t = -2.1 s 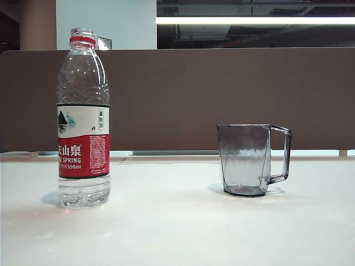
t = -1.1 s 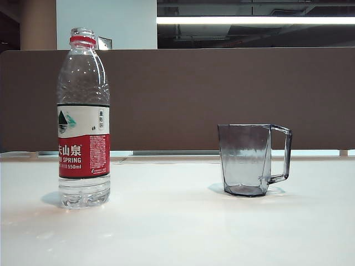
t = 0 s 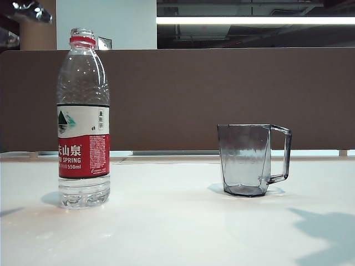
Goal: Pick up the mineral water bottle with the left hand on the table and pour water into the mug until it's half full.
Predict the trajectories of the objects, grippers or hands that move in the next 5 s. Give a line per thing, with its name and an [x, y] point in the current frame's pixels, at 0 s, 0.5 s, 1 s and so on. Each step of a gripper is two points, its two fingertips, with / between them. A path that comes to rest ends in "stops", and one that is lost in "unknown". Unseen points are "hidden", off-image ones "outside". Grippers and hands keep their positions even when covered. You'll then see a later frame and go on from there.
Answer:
clear water bottle with red label: [84, 122] [84, 122] [84, 122] [84, 122] [84, 122] [84, 122] [84, 122] [84, 121] [84, 120] [87, 114] [102, 101]
robot's left gripper: [14, 41]/[47, 19] [34, 75]/[67, 57] [64, 97]/[92, 83] [83, 111]/[109, 99] [93, 117]/[117, 107] [94, 124]/[119, 114] [95, 124]/[120, 113] [98, 120]/[117, 111] [100, 119]/[115, 112] [98, 119]/[114, 110] [110, 98]/[129, 90]
robot's right gripper: [324, 1]/[324, 1] [327, 22]/[327, 22] [328, 22]/[328, 22] [328, 22]/[328, 22] [333, 33]/[333, 33] stops

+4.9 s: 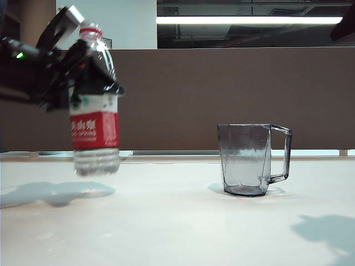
clear water bottle with red label: [94, 101] [128, 98] [151, 114] [181, 111] [181, 114] [181, 117] [176, 115] [176, 115] [175, 113] stops
robot's left gripper: [105, 104]/[123, 95] [136, 96]/[159, 95] [159, 110]/[180, 114] [185, 109]/[204, 121] [176, 118]/[191, 136] [186, 110]/[197, 132] [183, 107]/[191, 130] [182, 110]/[188, 134] [184, 104]/[187, 129] [185, 104]/[186, 129] [187, 102]/[187, 128]

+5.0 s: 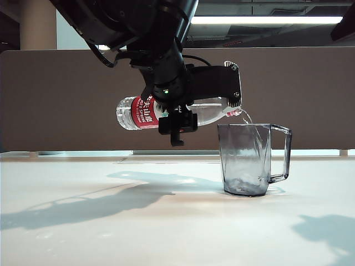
clear water bottle with red label: [177, 112] [177, 112] [177, 111] [177, 111] [177, 111] [178, 109] [182, 101] [168, 92] [151, 91] [135, 111] [124, 121]
robot's left gripper: [187, 102]/[187, 128] [188, 102]/[186, 128] [188, 101]/[187, 127] [188, 101]/[187, 127] [188, 101]/[186, 127] [187, 101]/[187, 127] [187, 96]/[196, 119] [166, 86]/[188, 92] [154, 91]/[176, 89] [139, 109]/[162, 106] [126, 119]/[151, 116]

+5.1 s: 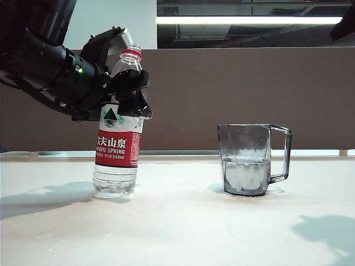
clear water bottle with red label: [122, 122] [123, 120] [124, 114] [122, 121] [123, 121] stops
robot's left gripper: [126, 119]/[151, 116] [127, 118]/[151, 115] [127, 111]/[152, 107] [119, 115]/[157, 110] [117, 101]/[155, 95] [123, 116]/[159, 109] [113, 115]/[149, 110] [106, 111]/[142, 105] [88, 100]/[123, 91] [86, 71]/[88, 70] [62, 59]/[64, 58]

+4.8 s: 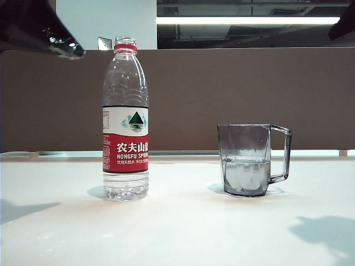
robot's left gripper: [78, 56]/[80, 55] [36, 44]/[38, 43] outside outside outside outside outside outside stops
robot's right gripper: [331, 32]/[331, 32] [331, 32]/[331, 32] [331, 32]/[331, 32] [331, 31]/[331, 31] [331, 32]/[331, 32] [331, 32]/[331, 32] [331, 32]/[331, 32] [331, 32]/[331, 32] [331, 32]/[331, 32] outside outside

